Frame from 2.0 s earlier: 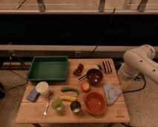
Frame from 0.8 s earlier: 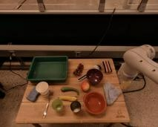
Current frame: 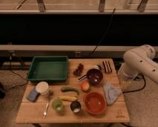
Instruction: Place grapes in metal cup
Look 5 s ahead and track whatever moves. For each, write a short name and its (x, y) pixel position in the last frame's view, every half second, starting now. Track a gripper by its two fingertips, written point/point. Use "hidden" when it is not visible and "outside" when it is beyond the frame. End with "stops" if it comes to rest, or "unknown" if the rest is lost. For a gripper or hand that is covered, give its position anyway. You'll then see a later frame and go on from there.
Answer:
robot's right gripper: (121, 90)/(117, 75) (121, 90)/(117, 75) (115, 87)/(111, 73) (103, 79)/(99, 67) (97, 76)/(93, 65) (90, 73)/(85, 62) (86, 71)/(81, 61) (83, 71)/(78, 62) (82, 74)/(76, 65) (81, 76)/(75, 68) (79, 77)/(73, 70)

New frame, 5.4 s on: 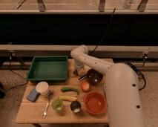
bunch of dark red grapes: (78, 70) (81, 69) (83, 68) (81, 67) (78, 71) (76, 74) (76, 74) (76, 74) (76, 74) stops
robot's right gripper: (78, 75)/(76, 72) (81, 72)/(80, 71) (82, 70)/(81, 69) (80, 66)/(80, 66) (80, 63)/(80, 62) (81, 64)/(79, 61) (82, 71)/(75, 62) (82, 75)/(73, 65) (83, 77)/(75, 68) (83, 79)/(75, 69) (81, 77)/(74, 67)

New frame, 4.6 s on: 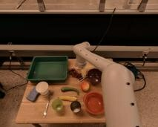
bunch of dark red grapes: (76, 74) (75, 74) (75, 73) (74, 73) (76, 72) (80, 70) (82, 69) (83, 72) (83, 80) (83, 88) (81, 95)
robot's right gripper: (83, 78)/(75, 69) (81, 77)/(74, 67) (79, 77)/(75, 70) (78, 74)/(77, 73) (80, 71)/(80, 70) (81, 67)/(81, 66) (83, 64)/(83, 63) (85, 68)/(84, 68) (85, 76)/(84, 75) (85, 84)/(84, 83) (83, 91)/(82, 90)

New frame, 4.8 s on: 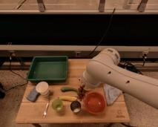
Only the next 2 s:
bunch of dark red grapes: (82, 92) (80, 99) (77, 104) (76, 105) (76, 105)
robot's right gripper: (83, 88)/(82, 87) (81, 96)/(80, 95) (80, 100)/(78, 99) (82, 105)/(71, 96) (85, 107)/(68, 93)

